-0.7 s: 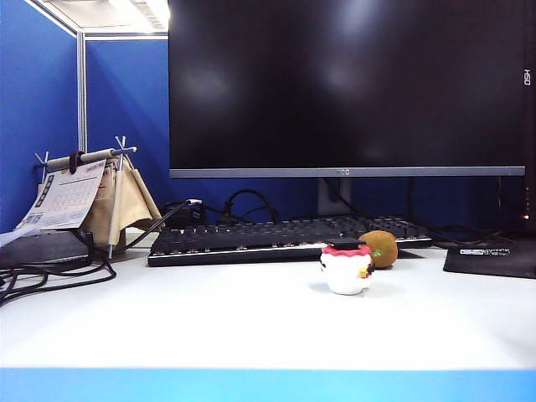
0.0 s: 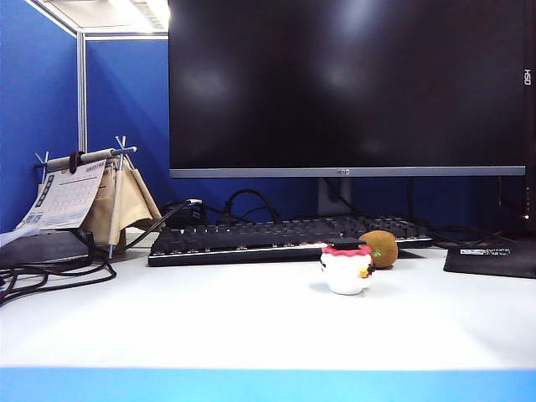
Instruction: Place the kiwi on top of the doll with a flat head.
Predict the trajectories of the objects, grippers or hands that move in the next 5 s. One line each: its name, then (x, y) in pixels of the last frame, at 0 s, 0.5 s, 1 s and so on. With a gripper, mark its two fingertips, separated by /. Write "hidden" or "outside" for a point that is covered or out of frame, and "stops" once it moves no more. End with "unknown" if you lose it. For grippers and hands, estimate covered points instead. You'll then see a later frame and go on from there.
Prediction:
brown kiwi: (377, 250) (377, 250) (377, 250) (377, 250) (378, 249) (382, 247) (386, 249) (387, 244) (381, 190) (350, 129) (334, 154)
robot's left gripper: outside (20, 77)/(21, 75) (20, 101)/(54, 31) (24, 106)/(53, 34) (23, 110)/(51, 41) (22, 110)/(50, 45) (22, 111)/(51, 44) (17, 125)/(46, 57) (16, 128)/(45, 58) (17, 126)/(44, 60) (21, 123)/(44, 53)
robot's right gripper: outside outside (391, 9)/(448, 20) (347, 184)/(397, 185) (354, 231)/(407, 231) (355, 259)/(410, 260) (349, 254)/(401, 255) (365, 266)/(394, 264) (363, 174)/(392, 174) (333, 147)/(363, 156) (313, 170)/(343, 178)

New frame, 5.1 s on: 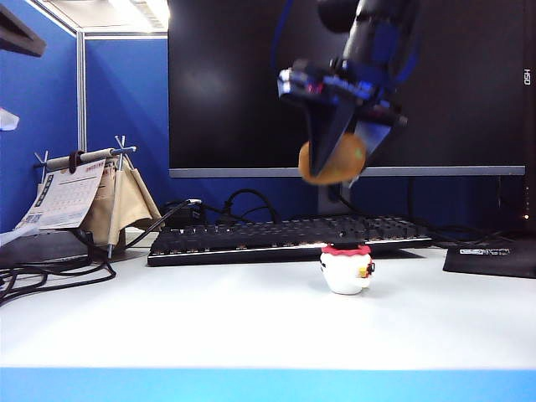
brown kiwi: (332, 159) (335, 187) (340, 207) (345, 216) stops
robot's left gripper: (21, 123)/(44, 53) (21, 124)/(44, 54) (20, 125)/(44, 56) (18, 125)/(44, 61) (18, 125)/(44, 61) (18, 125)/(44, 61) (15, 127)/(44, 67) (6, 121)/(20, 106) outside outside outside
robot's right gripper: (313, 175)/(342, 183) (322, 223)/(351, 225) (319, 223)/(348, 224) (326, 238)/(356, 239) (326, 239)/(357, 239) (323, 240)/(360, 240) (319, 203)/(355, 205) (344, 74)/(381, 81) (457, 98)/(498, 106) outside outside

